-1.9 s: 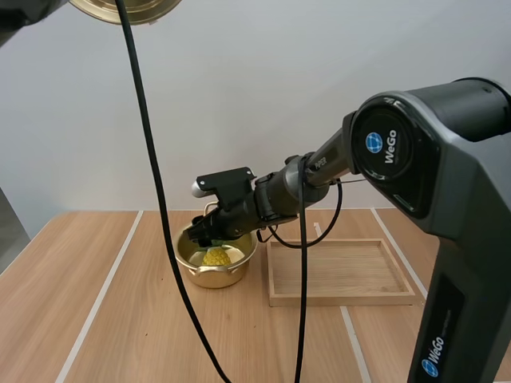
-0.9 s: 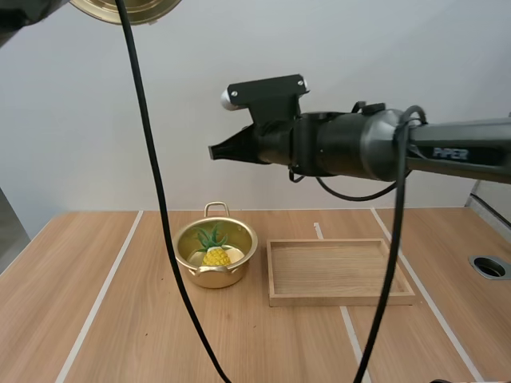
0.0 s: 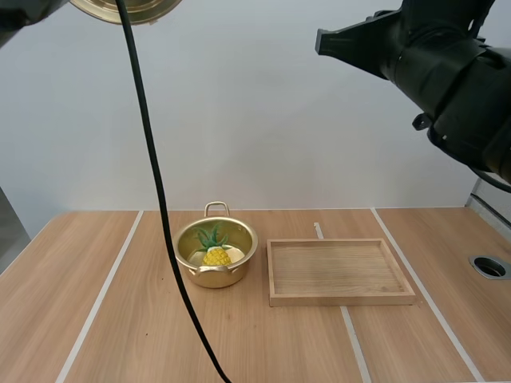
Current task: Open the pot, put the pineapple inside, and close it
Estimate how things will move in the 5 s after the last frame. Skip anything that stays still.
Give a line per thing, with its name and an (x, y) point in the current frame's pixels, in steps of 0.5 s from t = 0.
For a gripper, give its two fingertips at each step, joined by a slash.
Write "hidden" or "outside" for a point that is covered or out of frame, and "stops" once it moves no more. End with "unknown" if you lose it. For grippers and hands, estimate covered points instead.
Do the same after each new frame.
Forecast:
gold pot lid with black knob: (125, 0) (144, 13) (164, 26) (179, 74) (193, 130) (207, 187) (207, 207) (207, 228) (210, 235) (214, 239) (215, 239)
left gripper: outside outside (158, 28)/(171, 32) (170, 71)/(182, 75) (185, 126)/(196, 129) (200, 180)/(210, 184) (201, 203)/(210, 206) (201, 225)/(211, 228) (205, 231)/(215, 234) (208, 235)/(218, 239) (208, 235)/(218, 239)
right gripper: (351, 52)/(386, 24) (362, 75)/(399, 49) (373, 98)/(413, 75) (374, 109)/(414, 87) (372, 118)/(412, 97) (370, 126)/(410, 106) stops

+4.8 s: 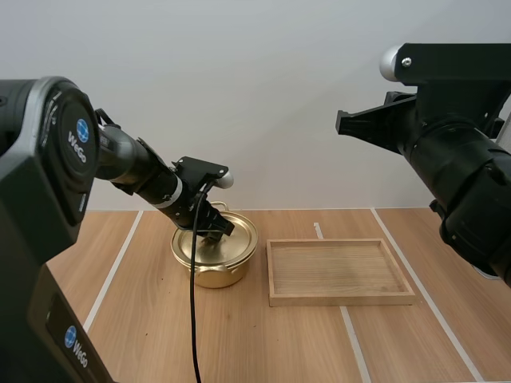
left gripper: (208, 235)/(218, 239) (208, 235)/(218, 239) (208, 235)/(218, 239) (204, 233)/(222, 239) (201, 223)/(226, 229) (194, 192)/(221, 199) (171, 137)/(203, 144) (135, 79)/(178, 87) (107, 121)/(166, 138) (92, 180)/(161, 205) (104, 211)/(162, 232)
right gripper: (370, 126)/(410, 106) (370, 126)/(410, 106) (370, 126)/(410, 106) (370, 126)/(410, 106) (368, 126)/(408, 106) (370, 126)/(410, 106) (374, 126)/(414, 105) (369, 120)/(409, 99) (378, 132)/(424, 112) (389, 154)/(440, 137) (378, 184)/(434, 172)

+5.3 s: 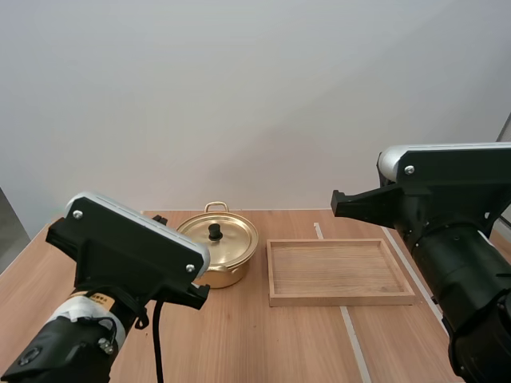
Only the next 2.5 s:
left gripper: (111, 230)/(162, 249) (107, 249)/(160, 266) (114, 279)/(169, 283) (109, 278)/(165, 280) stops
right gripper: (372, 202)/(431, 193) (372, 202)/(431, 193) (372, 202)/(431, 193) (372, 202)/(431, 193) (366, 206)/(426, 196) (359, 212)/(418, 200)

